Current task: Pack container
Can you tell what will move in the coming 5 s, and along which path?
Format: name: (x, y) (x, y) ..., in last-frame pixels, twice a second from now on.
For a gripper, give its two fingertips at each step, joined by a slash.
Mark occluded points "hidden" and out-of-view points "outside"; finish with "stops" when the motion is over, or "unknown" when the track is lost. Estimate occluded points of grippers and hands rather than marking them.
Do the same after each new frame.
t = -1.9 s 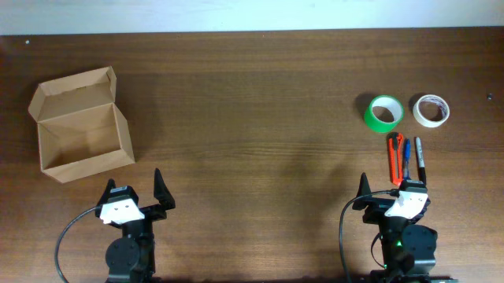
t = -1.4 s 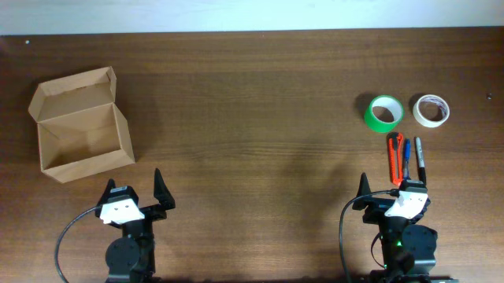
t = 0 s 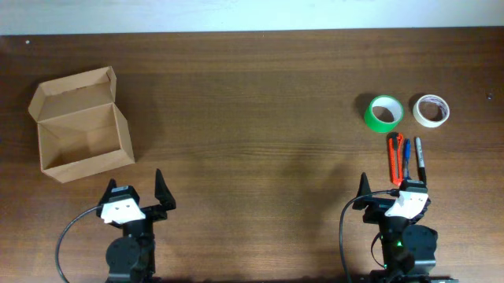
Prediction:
open cardboard box: (81, 126) (81, 126) (81, 126) (81, 126) (81, 126) (80, 128) (79, 128) (103, 82) (209, 77) (258, 98) (261, 102)
robot's left gripper: (116, 181)/(157, 171) (101, 159)/(147, 148) (61, 70)/(110, 58) (40, 62)/(91, 54) (64, 85)/(95, 80) (101, 123)/(124, 116) (121, 129)/(122, 129) (148, 54)/(148, 54) (274, 72)/(274, 72) (297, 111)/(297, 111) (298, 110)/(298, 110)
robot's right gripper: (365, 174)/(406, 178) (359, 178)/(399, 181) (431, 95)/(474, 110) outside outside stops

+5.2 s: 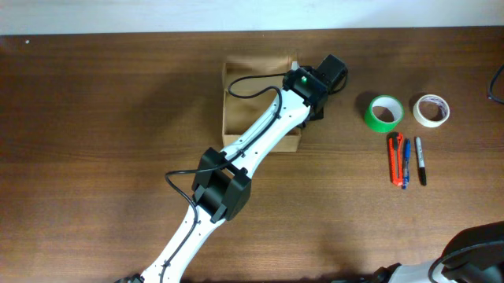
green tape roll: (383, 113) (383, 113) (383, 113) (383, 113) (383, 113) (383, 113) (387, 118) (371, 93) (307, 75) (251, 108) (244, 117)
robot's left gripper: (289, 109)/(308, 108) (282, 70)/(313, 70) (189, 27)/(223, 22) (37, 70)/(76, 49) (15, 87)/(55, 62) stops
robot's right gripper: outside outside (502, 79)/outside (440, 67)/(471, 87) (384, 101)/(414, 117) (395, 111)/(417, 125) (400, 128)/(400, 128) (407, 99)/(407, 99) (294, 75)/(294, 75) (262, 107)/(262, 106) (255, 110)/(255, 110)

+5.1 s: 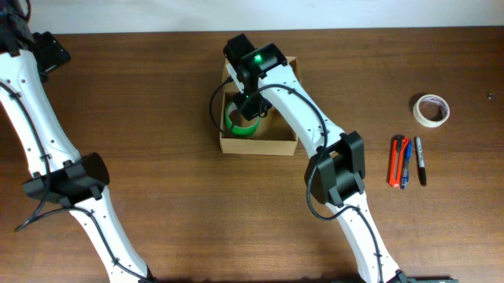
white tape roll: (431, 111) (431, 111) (431, 111) (431, 111) (431, 111) (431, 111) (429, 110) (426, 108) (328, 101) (244, 97) (245, 114)
robot's right gripper: (254, 112)/(254, 112) (254, 120)/(258, 117) (278, 78)/(290, 72) (466, 72)/(500, 86) (441, 107)/(462, 126) (434, 111)/(450, 127) (434, 122)/(438, 126) (437, 117)/(437, 117) (345, 32)/(346, 32) (255, 88)/(255, 88) (257, 103)/(258, 103)

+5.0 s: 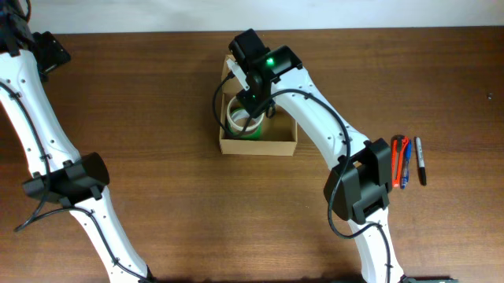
orange utility knife: (397, 161) (397, 161) (397, 161) (397, 161) (397, 161) (397, 161) (397, 161) (394, 160) (391, 158) (388, 157) (389, 141)
robot's right gripper: (257, 103)/(258, 103) (254, 104)/(255, 104) (251, 114)/(262, 107) (298, 43)/(319, 34) (406, 119)/(435, 126) (384, 150)/(414, 159) (378, 158)/(405, 164) (375, 161)/(402, 166) (378, 158)/(397, 163) (385, 159)/(389, 160) (386, 145)/(389, 146)

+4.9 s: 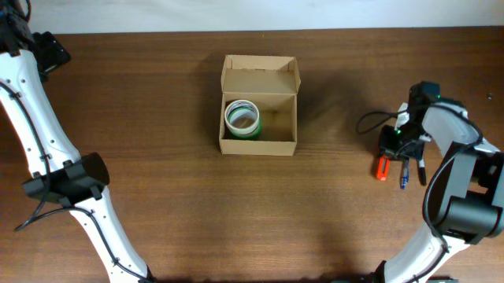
orange utility knife: (386, 154) (365, 109) (289, 98) (258, 105) (258, 122) (261, 135) (261, 135) hidden hidden hidden hidden
robot's right gripper: (383, 155)/(386, 156) (378, 79)/(381, 80) (271, 90)/(273, 87) (254, 106)/(255, 103) (255, 124)/(256, 122) (259, 136)/(260, 134) (258, 140)/(259, 133) (261, 140)/(264, 125) (344, 88)/(368, 65) (412, 141)/(436, 144) (396, 158)/(414, 163)

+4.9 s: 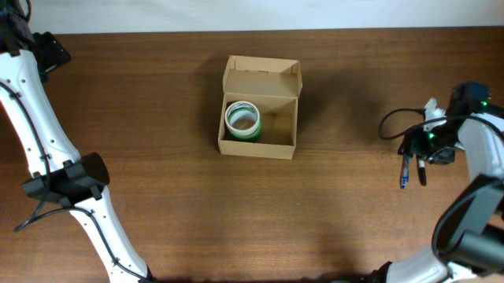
blue pen: (406, 164) (405, 164) (405, 163) (407, 160) (329, 118) (255, 90) (255, 123) (255, 140) hidden hidden hidden
robot's right gripper: (399, 153)/(418, 158) (397, 164)/(415, 168) (401, 172)/(404, 172) (405, 165)/(405, 165) (359, 65)/(360, 64) (262, 98)/(262, 98) (262, 127)/(262, 127) (269, 146)/(269, 146) (271, 146)/(274, 132) (361, 69)/(394, 44) (442, 128)/(476, 127)

